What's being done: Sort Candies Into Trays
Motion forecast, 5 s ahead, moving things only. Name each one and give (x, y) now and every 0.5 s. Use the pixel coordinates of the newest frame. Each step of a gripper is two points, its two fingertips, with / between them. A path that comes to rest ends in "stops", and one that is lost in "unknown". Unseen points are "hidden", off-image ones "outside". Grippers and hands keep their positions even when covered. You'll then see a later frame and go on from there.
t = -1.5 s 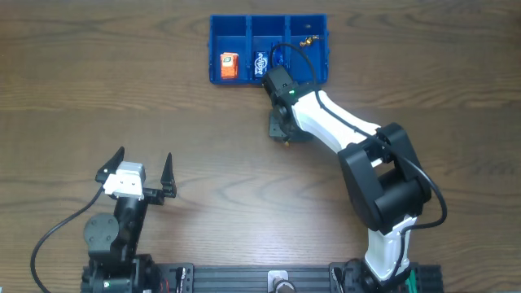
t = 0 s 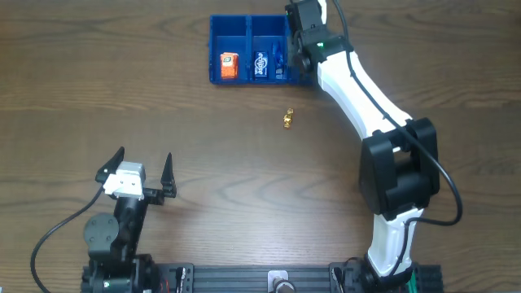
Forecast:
gold wrapped candy: (288, 118) (288, 118) (288, 118) (288, 118) (288, 116) hidden hidden (307, 72) stops
robot's right gripper: (307, 46)/(313, 46) (289, 57)/(327, 55) (263, 101)/(299, 101) (273, 120)/(303, 121) (285, 119)/(290, 119) (314, 4)/(321, 5) (306, 44)/(317, 44) (298, 41)/(337, 41) (387, 63)/(441, 73) (380, 128)/(427, 136) (377, 145)/(421, 152)

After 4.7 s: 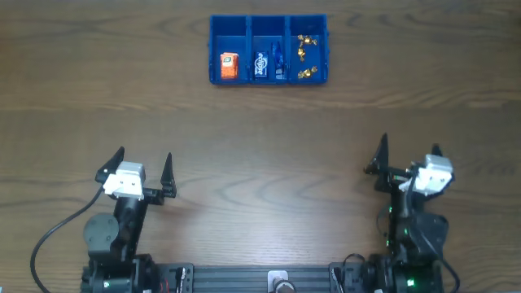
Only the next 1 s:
robot's right gripper: (385, 135)/(432, 143) (377, 145)/(422, 152) (369, 148)/(415, 149)

